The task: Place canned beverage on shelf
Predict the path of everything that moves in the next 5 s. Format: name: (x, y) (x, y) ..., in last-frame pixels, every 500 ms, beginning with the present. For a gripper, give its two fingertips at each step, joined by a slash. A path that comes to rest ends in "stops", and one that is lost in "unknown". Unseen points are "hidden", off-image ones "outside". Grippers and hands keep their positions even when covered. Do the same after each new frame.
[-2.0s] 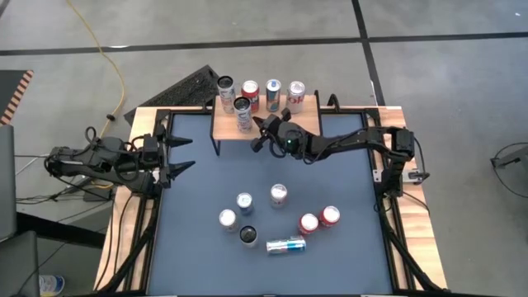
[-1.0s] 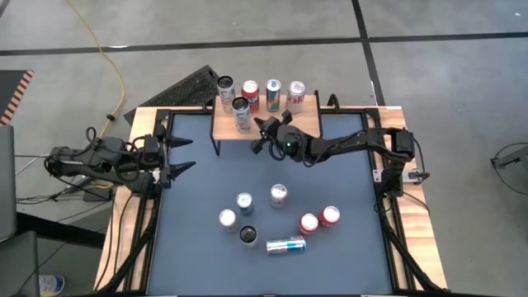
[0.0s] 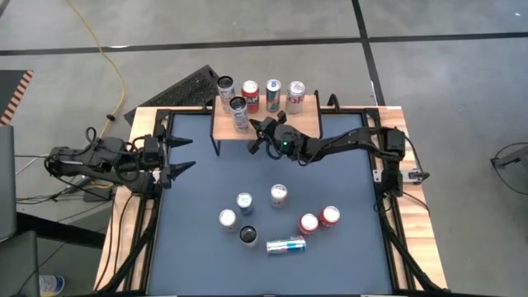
white can with black top: (239, 115) (232, 114) (232, 114) (232, 114) (231, 113) stops
robot's right gripper: (250, 121)/(250, 121) (243, 119)/(243, 119) (243, 127)/(243, 127) (242, 125)/(242, 125) (241, 123)/(241, 123) (239, 122)/(239, 122) (238, 117)/(238, 117) stops

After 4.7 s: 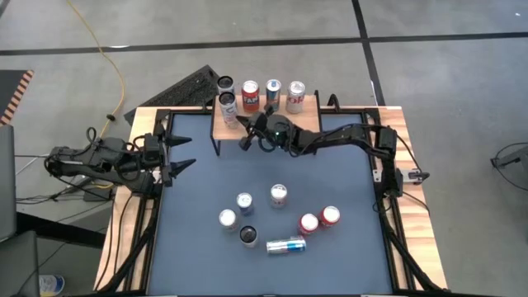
robot's left gripper: (193, 141)/(197, 160) (193, 141)/(197, 160) (193, 140)/(197, 160) (193, 139)/(197, 159) (193, 139)/(197, 159) (193, 139)/(197, 158) (193, 139)/(197, 158) (192, 138)/(197, 157) (192, 138)/(197, 157) (193, 136)/(199, 154) (205, 127)/(215, 138)
robot's right gripper: (237, 117)/(237, 117) (237, 117)/(237, 117) (237, 116)/(237, 116) (235, 120)/(235, 120) (236, 115)/(236, 115) (236, 115)/(236, 115) (238, 113)/(238, 113) (237, 116)/(237, 116) (233, 117)/(233, 117) (226, 125)/(226, 125) (252, 130)/(252, 130)

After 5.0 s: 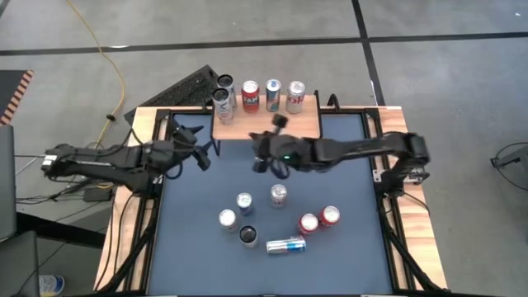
robot's left gripper: (205, 127)/(215, 138) (214, 127)/(214, 127) (213, 118)/(213, 118) (214, 115)/(214, 115) (218, 114)/(218, 114) (218, 113)/(218, 113) stops
robot's right gripper: (252, 130)/(252, 130) (295, 129)/(295, 129) (297, 137)/(297, 137) (297, 137)/(297, 137) (296, 138)/(296, 138) (296, 138)/(296, 138) (296, 141)/(296, 141) stops

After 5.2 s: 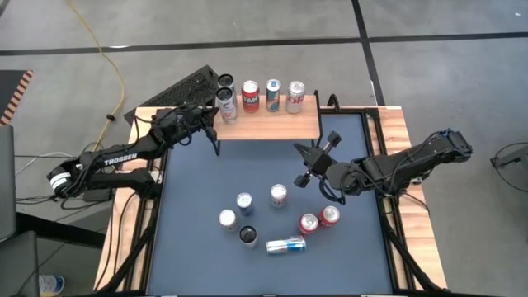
robot's left gripper: (219, 109)/(219, 109) (219, 109)/(219, 109) (219, 122)/(219, 122) (209, 157)/(209, 160) (210, 166)/(206, 176) (211, 166)/(208, 176) (213, 169)/(209, 179) stops
robot's right gripper: (296, 144)/(296, 144) (296, 144)/(296, 144) (291, 154)/(291, 154) (291, 186)/(293, 174) (306, 198)/(310, 182) (326, 209)/(329, 192) (330, 221)/(336, 198) (325, 216)/(333, 196) (329, 219)/(337, 200) (327, 222)/(336, 203) (326, 215)/(336, 197)

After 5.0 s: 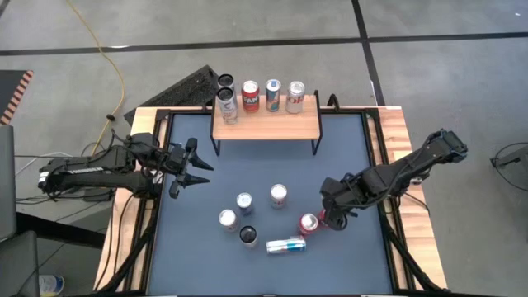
red Fanta can: (328, 217) (328, 217) hidden hidden hidden hidden (310, 162) (300, 129) (296, 119) (297, 121) (299, 122)
robot's right gripper: (326, 215)/(336, 197) (328, 222)/(338, 204) (327, 221)/(337, 203) (326, 220)/(336, 203) (329, 216)/(335, 204) (328, 201)/(334, 188) (314, 165)/(319, 152) (300, 131)/(305, 117) (299, 125)/(305, 113) (299, 122)/(304, 110) (300, 127)/(305, 112)

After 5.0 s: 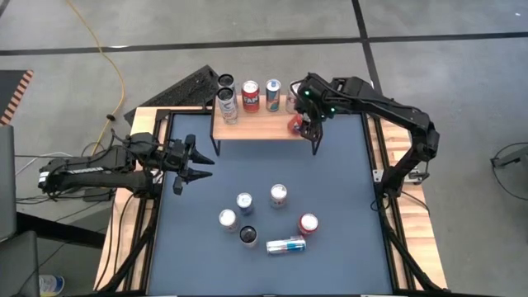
red Fanta can: (299, 122) (307, 123) (307, 123) (307, 123) (307, 123) (305, 123) (294, 123) (284, 123) (284, 123) (284, 123) (277, 121)
robot's left gripper: (214, 164)/(212, 173) (214, 164)/(212, 173) (214, 164)/(212, 173) (214, 163)/(212, 173) (215, 160)/(213, 170) (215, 157)/(214, 166) (215, 156)/(214, 165) (215, 155)/(214, 165) (214, 151)/(214, 160) stops
robot's right gripper: (300, 127)/(305, 112) (298, 124)/(303, 106) (303, 110)/(310, 92) (329, 122)/(339, 107) (327, 134)/(338, 123) (319, 123)/(323, 119) (304, 124)/(306, 121) (295, 121)/(297, 118) (302, 122)/(304, 119) (296, 129)/(298, 127) (288, 130)/(288, 129)

